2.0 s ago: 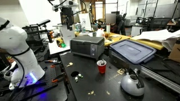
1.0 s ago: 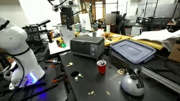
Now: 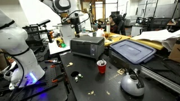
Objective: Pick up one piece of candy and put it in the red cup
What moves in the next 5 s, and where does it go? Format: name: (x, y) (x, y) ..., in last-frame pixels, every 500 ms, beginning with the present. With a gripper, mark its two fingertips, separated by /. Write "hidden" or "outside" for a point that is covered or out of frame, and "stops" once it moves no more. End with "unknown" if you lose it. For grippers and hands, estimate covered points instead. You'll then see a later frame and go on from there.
gripper: (79, 37)/(78, 35) (88, 42)/(88, 40) (91, 48)/(92, 46) (91, 52)/(93, 50) (90, 55)/(93, 54) (90, 57)/(93, 55) (91, 58)/(94, 58) (92, 58)/(94, 59) (93, 58)/(95, 60) (85, 64)/(88, 63) (77, 69)/(81, 66)

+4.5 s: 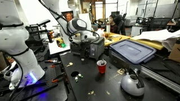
gripper: (84, 64)/(87, 63) (77, 69)/(81, 66) (76, 69)/(81, 64) (76, 68)/(81, 63) (75, 71)/(81, 66) (78, 73)/(84, 68) (76, 79)/(82, 73) (75, 77)/(82, 72) (76, 76)/(83, 71) (78, 77)/(85, 72) (80, 77)/(84, 74)

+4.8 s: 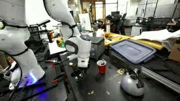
green and white wrapped candy: (81, 76) (82, 76) (82, 70) (83, 64) (85, 55) (90, 47) (96, 44) (99, 49) (102, 54) (101, 58) (101, 63)
gripper: (78, 78)/(85, 73) (81, 76)/(83, 75) (83, 75)/(83, 75) (84, 66)/(84, 66) (87, 56)/(87, 56) (92, 48)/(92, 48) (98, 44)/(98, 44) (104, 47)/(104, 47) (105, 54)/(105, 54) (104, 58)/(104, 58) (103, 57)/(105, 56)

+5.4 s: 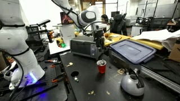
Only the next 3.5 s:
gripper: (101, 52)/(103, 49) (99, 44)/(100, 43) (96, 38)/(96, 38) (93, 36)/(92, 36) (90, 33)/(88, 33) (87, 31)/(84, 31) (84, 28)/(80, 28) (84, 26)/(79, 26)

